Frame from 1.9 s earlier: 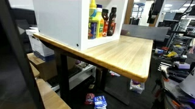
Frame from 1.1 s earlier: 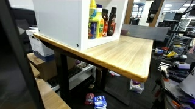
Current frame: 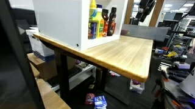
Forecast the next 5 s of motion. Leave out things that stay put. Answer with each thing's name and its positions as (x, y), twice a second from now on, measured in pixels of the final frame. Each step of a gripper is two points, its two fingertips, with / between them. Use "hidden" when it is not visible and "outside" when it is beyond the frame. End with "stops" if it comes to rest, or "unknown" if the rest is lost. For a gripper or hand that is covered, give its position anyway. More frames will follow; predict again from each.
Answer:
gripper: (141, 22)/(138, 19) (141, 22)/(135, 19) (141, 22)/(134, 19) (135, 22)/(129, 18) (129, 20)/(122, 15) (123, 15)/(116, 10) (119, 17)/(112, 12) (120, 18)/(112, 14) (120, 18)/(112, 13) (120, 18)/(112, 13) (117, 17)/(109, 12)

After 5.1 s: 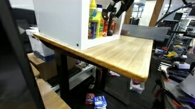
yellow bottle with white cap: (97, 24) (97, 24) (97, 24) (97, 24) (97, 24) (97, 24) (97, 24) (97, 24) (97, 24) (97, 23) (101, 24)
gripper: (116, 17)/(109, 12) (113, 16)/(106, 9) (109, 18)/(101, 12) (105, 15)/(97, 9) (104, 15)/(95, 9) (102, 15)/(93, 9) (102, 15)/(94, 10) (102, 15)/(94, 10) (99, 16)/(94, 14) (98, 14)/(95, 12) (101, 14)/(98, 13)

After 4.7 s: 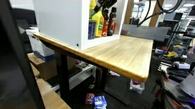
yellow bottle with white cap: (97, 23) (105, 25) (112, 26) (119, 27) (124, 25) (128, 23) (132, 24) (137, 23) (140, 22) (139, 23) (137, 25)
gripper: (98, 13)/(95, 12) (105, 16)/(102, 15) (113, 18)/(111, 18) (118, 19)/(115, 19) (125, 18)/(122, 16) (131, 17)/(127, 16) (137, 18)/(133, 17) (141, 18)/(138, 17) (147, 16)/(143, 16) (144, 18)/(140, 17) (140, 21)/(137, 20)

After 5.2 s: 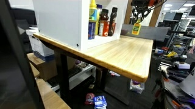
yellow bottle with white cap: (137, 26) (137, 28) (137, 29) (136, 30) (135, 30) stops
gripper: (141, 22)/(137, 21) (142, 23)/(138, 23) (141, 24)/(137, 23) (139, 25)/(136, 25) (138, 26)/(134, 25) (138, 26)/(133, 25) (137, 25)/(128, 23) (137, 26)/(126, 24) (138, 26)/(127, 22) (133, 25)/(122, 21) (130, 26)/(120, 22)

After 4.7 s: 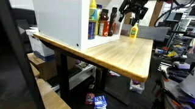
gripper: (132, 25)/(120, 22) (129, 25)/(120, 22) (126, 23)/(122, 21) (121, 20)/(118, 17) (115, 16)/(111, 11) (110, 14)/(106, 10) (106, 13)/(102, 9) (103, 11)/(98, 6) (100, 12)/(95, 7) (100, 13)/(94, 10) (99, 12)/(92, 8)

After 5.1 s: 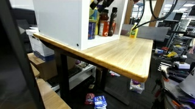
blue box with yellow circles: (90, 22) (90, 22) (91, 22) (91, 22) (92, 22) (94, 22) (99, 23) (104, 23) (110, 21) (116, 20) (121, 19)
dark brown syrup bottle: (112, 22) (112, 22) (112, 22) (112, 22) (112, 22) (112, 22) (112, 22) (114, 24) (121, 31) (128, 37) (135, 44)
gripper: (99, 12)/(92, 8) (97, 11)/(90, 9) (94, 11)/(90, 10) (93, 11)/(91, 10) (94, 11)/(92, 11) (99, 12)/(96, 11) (104, 12)/(101, 12) (109, 13)/(107, 12) (116, 10)/(114, 10) (124, 7)/(122, 5) (128, 7)/(127, 5)

